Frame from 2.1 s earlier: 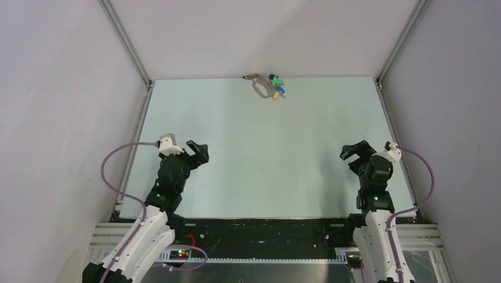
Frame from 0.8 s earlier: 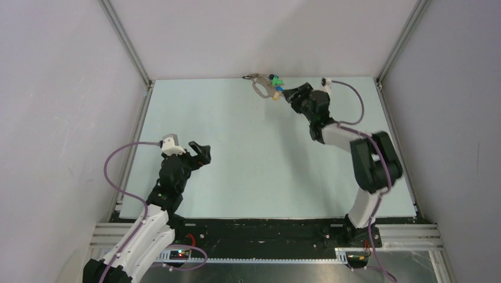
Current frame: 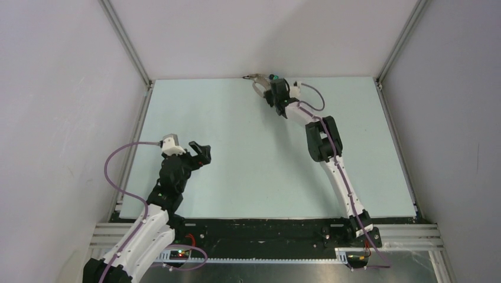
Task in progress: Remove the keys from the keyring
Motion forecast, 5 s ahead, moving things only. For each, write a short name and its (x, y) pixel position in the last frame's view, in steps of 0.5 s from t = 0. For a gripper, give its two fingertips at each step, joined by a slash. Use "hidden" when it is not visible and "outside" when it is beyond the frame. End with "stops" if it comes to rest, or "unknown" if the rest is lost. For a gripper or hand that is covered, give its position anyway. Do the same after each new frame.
robot's right gripper: (266, 93)/(266, 93) (281, 114)/(281, 114) (269, 77)/(269, 77) (279, 100)/(279, 100) (285, 99)/(287, 108) (277, 76)/(280, 87) (282, 90)/(282, 93) (286, 106)/(286, 106) (285, 103)/(287, 110) (281, 93)/(283, 101) (282, 98)/(282, 98)

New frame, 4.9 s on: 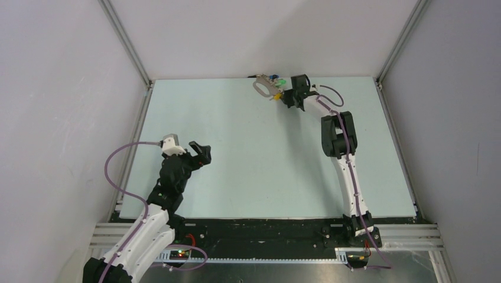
robot's left gripper: (191, 152)/(208, 146) (190, 152)/(208, 146) (190, 152)/(208, 146) (190, 152)/(208, 146) (190, 152)/(208, 146) (190, 152)/(208, 146) (190, 153)/(208, 147) (190, 153)/(208, 147) (191, 153)/(209, 147) (214, 127)/(231, 121) (260, 88)/(260, 88)
robot's right gripper: (282, 98)/(282, 98) (283, 99)/(283, 99) (278, 88)/(278, 88) (284, 110)/(284, 110) (278, 92)/(282, 100) (274, 83)/(284, 90) (269, 88)/(282, 85) (267, 91)/(279, 87) (276, 107)/(281, 105) (293, 123)/(293, 123) (298, 104)/(298, 104)

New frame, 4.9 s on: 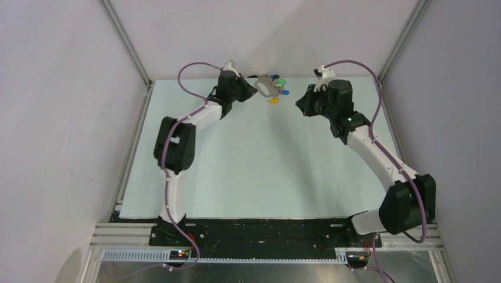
metal keyring plate with colored keys: (269, 87) (269, 87) (269, 87) (269, 87) (269, 87) (269, 87) (270, 87) (273, 92) (283, 104) (288, 118) (294, 132)
robot's left gripper: (257, 90)/(257, 90) (270, 86)/(270, 86) (270, 107)/(270, 107) (263, 97)/(264, 97) (222, 109)/(223, 108) (198, 141)/(199, 140) (192, 142)/(194, 141) (192, 144)/(193, 143) (192, 147)/(193, 146) (194, 149)/(196, 148) (196, 150)/(200, 148)
robot's right gripper: (297, 102)/(297, 102) (305, 106)/(305, 106) (308, 104)/(308, 104) (298, 106)/(310, 107) (276, 87)/(276, 87) (262, 76)/(262, 76) (271, 94)/(271, 94) (281, 101)/(281, 101) (293, 115)/(293, 115) (298, 148)/(298, 148) (293, 126)/(300, 132)

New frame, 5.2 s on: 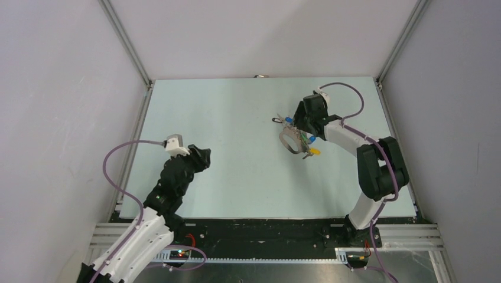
metal keyring plate with colored keys: (297, 138) (297, 138) (297, 138) (295, 143) (287, 146) (283, 147) (280, 148) (277, 157) (259, 173) (240, 182) (233, 160)
robot's left gripper: (199, 152)/(209, 149) (204, 150)/(217, 148) (205, 148)/(218, 147) (209, 149)/(223, 149) (226, 152)/(240, 155) (249, 148)/(260, 155) (262, 139)/(270, 144) (278, 146)/(278, 146) (264, 162)/(264, 162) (241, 166)/(241, 166) (234, 146)/(234, 146)
robot's right gripper: (292, 122)/(304, 127) (287, 117)/(298, 116) (288, 126)/(295, 125) (293, 129)/(293, 129) (285, 129)/(285, 129) (282, 130)/(282, 130) (283, 131)/(283, 131) (286, 138)/(290, 138) (293, 155)/(303, 150) (279, 165)/(284, 152) (277, 165)/(281, 151)

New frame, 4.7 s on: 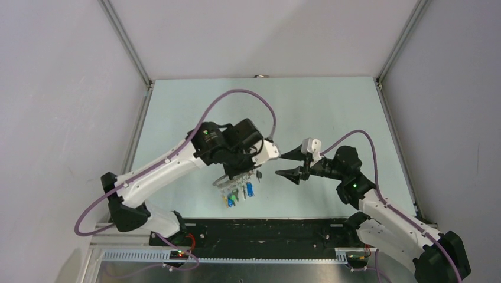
metal keyring plate with colored keys: (238, 184) (228, 139) (239, 152) (248, 161) (253, 167) (251, 169) (257, 136) (257, 130) (257, 133) (257, 135) (255, 138)
robot's left gripper: (239, 172)/(239, 172) (231, 137)/(231, 137) (231, 157)/(231, 157) (239, 165)/(239, 165) (244, 171)/(244, 171) (246, 173)/(246, 173) (220, 150)/(233, 179) (205, 153)/(223, 173) (219, 157)/(237, 172) (225, 158)/(242, 174) (238, 160)/(247, 171)
robot's right gripper: (276, 170)/(279, 156) (279, 161)/(285, 147) (280, 157)/(286, 143) (276, 159)/(280, 144) (265, 162)/(267, 147) (253, 161)/(253, 160) (266, 132)/(266, 132) (266, 124)/(266, 123) (268, 127)/(268, 127) (268, 128)/(268, 128) (266, 131)/(266, 131)

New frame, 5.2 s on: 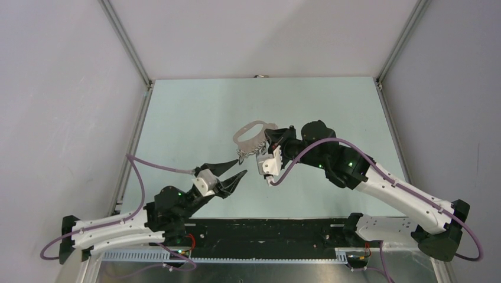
metal keyring plate with colored keys: (254, 140) (251, 143) (247, 148) (234, 167) (247, 174) (249, 173) (258, 171) (258, 173) (263, 171) (265, 169) (261, 165)
robot's left gripper: (240, 161)/(247, 169) (242, 160)/(247, 166) (239, 158)/(239, 158) (242, 154)/(242, 154) (250, 168)/(250, 168) (253, 156)/(253, 156) (259, 156)/(259, 156) (262, 161)/(262, 161) (262, 162)/(262, 162) (261, 161)/(261, 161) (256, 153)/(256, 153)
robot's right gripper: (265, 133)/(265, 132) (262, 136)/(262, 136) (265, 136)/(265, 136) (276, 170)/(279, 154) (275, 167)/(278, 153) (271, 164)/(273, 154) (267, 160)/(268, 153) (265, 163)/(266, 156) (263, 165)/(263, 164) (263, 169)/(263, 162) (265, 168)/(266, 159)

